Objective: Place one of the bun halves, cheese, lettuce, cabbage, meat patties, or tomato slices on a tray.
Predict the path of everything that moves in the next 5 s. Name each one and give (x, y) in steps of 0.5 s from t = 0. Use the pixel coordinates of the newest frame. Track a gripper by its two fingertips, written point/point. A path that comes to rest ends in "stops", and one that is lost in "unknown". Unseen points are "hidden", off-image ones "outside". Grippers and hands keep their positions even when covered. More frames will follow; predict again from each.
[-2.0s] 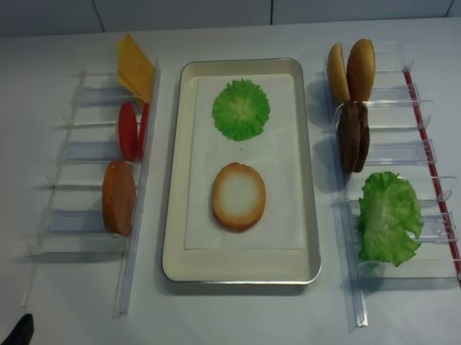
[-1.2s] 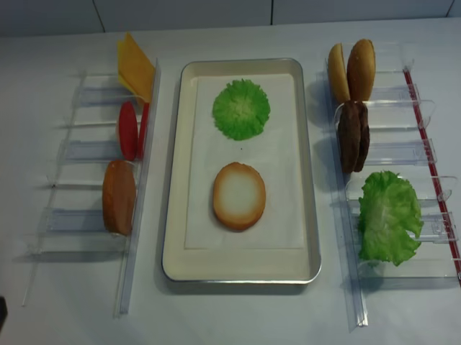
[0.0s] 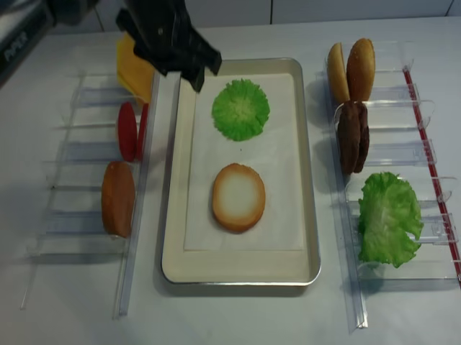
red tomato slice: (143, 131) (143, 131) (143, 131) (143, 131) (142, 130) (139, 130) (137, 129) (132, 115) (144, 131) (217, 173) (235, 185)
black robot gripper: (198, 91)/(163, 74) (170, 101)/(136, 89) (161, 122)/(125, 103) (161, 131)/(129, 114) (158, 134)/(133, 120) (150, 128)/(134, 120) (142, 122)/(136, 119) (135, 106)/(129, 103) (138, 123)/(131, 123) (208, 166)/(202, 170) (227, 174)/(222, 177)

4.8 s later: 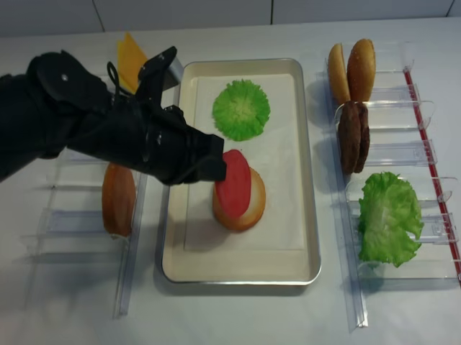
red tomato slice: (233, 184) (238, 187) (237, 180) (240, 184) (240, 186) (239, 184) (244, 180) (244, 186) (241, 193) (237, 199) (237, 199)
black robot gripper: (225, 172)/(220, 176) (230, 175)/(225, 179) (228, 169)/(223, 172) (231, 172)/(226, 176) (231, 174)/(226, 178) (230, 173)/(224, 176) (234, 169)/(229, 172) (234, 175)/(228, 178) (235, 179)/(221, 185) (230, 175)/(195, 182) (178, 164)/(138, 165)

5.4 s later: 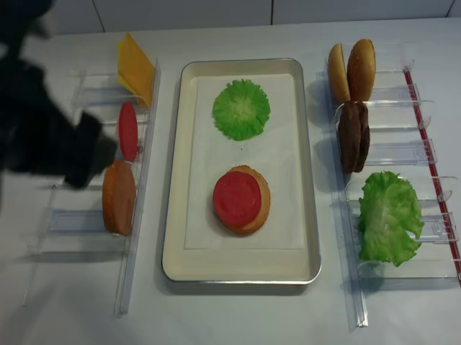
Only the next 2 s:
black robot gripper: (115, 151)/(82, 185) (60, 252)/(3, 256) (54, 319)/(0, 290) (39, 318)/(0, 291) (22, 310)/(0, 284)

